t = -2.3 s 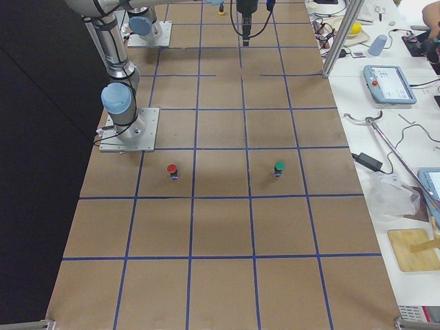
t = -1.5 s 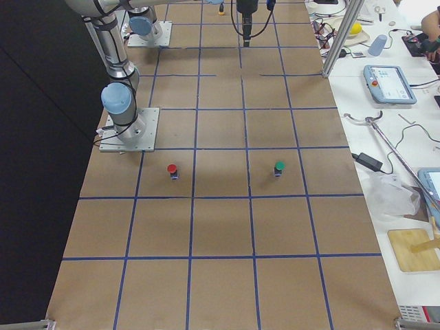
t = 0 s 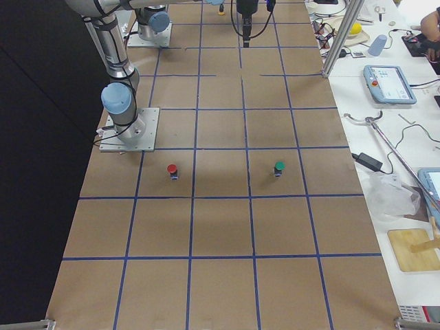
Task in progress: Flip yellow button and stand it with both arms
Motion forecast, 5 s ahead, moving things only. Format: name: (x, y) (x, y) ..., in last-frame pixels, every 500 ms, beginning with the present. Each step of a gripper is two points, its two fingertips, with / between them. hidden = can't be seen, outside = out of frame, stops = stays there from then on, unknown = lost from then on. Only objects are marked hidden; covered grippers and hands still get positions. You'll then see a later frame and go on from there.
robot's left gripper: outside/(225, 1) (224, 2)/(224, 7) (223, 5)/(222, 10) (222, 6)/(222, 9) (221, 3)/(220, 5) (226, 3)/(225, 3) (226, 6)/(225, 3) (226, 6)/outside (227, 4)/outside stops
robot's right gripper: (247, 33)/(246, 47) (247, 33)/(246, 47) (247, 33)/(246, 47) (247, 33)/(246, 47) (247, 33)/(247, 47) (247, 34)/(247, 48) (249, 35)/(247, 50) (242, 37)/(233, 55) (231, 28)/(217, 46) (227, 8)/(210, 25) outside/(214, 10)

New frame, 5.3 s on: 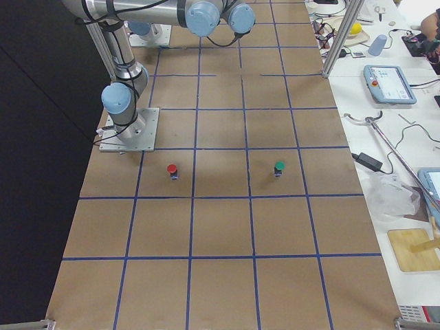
yellow push button: hidden hidden hidden hidden hidden hidden hidden hidden (213, 70) (216, 94) (220, 118)
robot's left gripper: (226, 4)/outside (227, 4)/outside (227, 4)/outside (227, 5)/outside (226, 7)/outside (224, 7)/outside (222, 14)/outside (223, 19)/(226, 14) (229, 8)/(229, 11) outside outside
robot's right gripper: outside/(215, 13) outside/(219, 11) outside/(223, 11) outside/(225, 7) outside/(225, 7) (234, 9)/(228, 17) (227, 23)/(224, 32) (217, 40)/(219, 49) (212, 64)/(218, 71) (213, 85)/(222, 88) (213, 113)/(222, 113)

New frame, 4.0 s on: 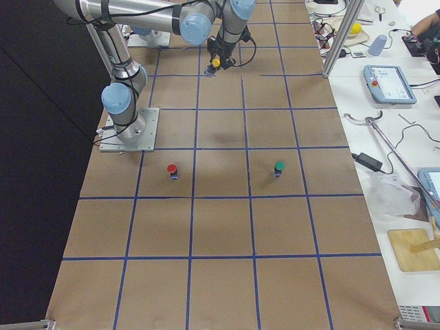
yellow push button: (212, 67) (216, 92) (219, 116) (223, 142) (225, 162) (224, 168) stops
robot's left gripper: (228, 10)/(229, 12) outside outside outside outside outside outside outside outside stops
robot's right gripper: (212, 62)/(218, 69) (213, 83)/(221, 86) (213, 110)/(222, 110) (220, 141)/(228, 138) (220, 164)/(229, 160) (219, 168)/(227, 164) (215, 169)/(233, 162) (226, 163)/(248, 158) (240, 133)/(265, 134) (237, 83)/(256, 96) (235, 44)/(243, 60)

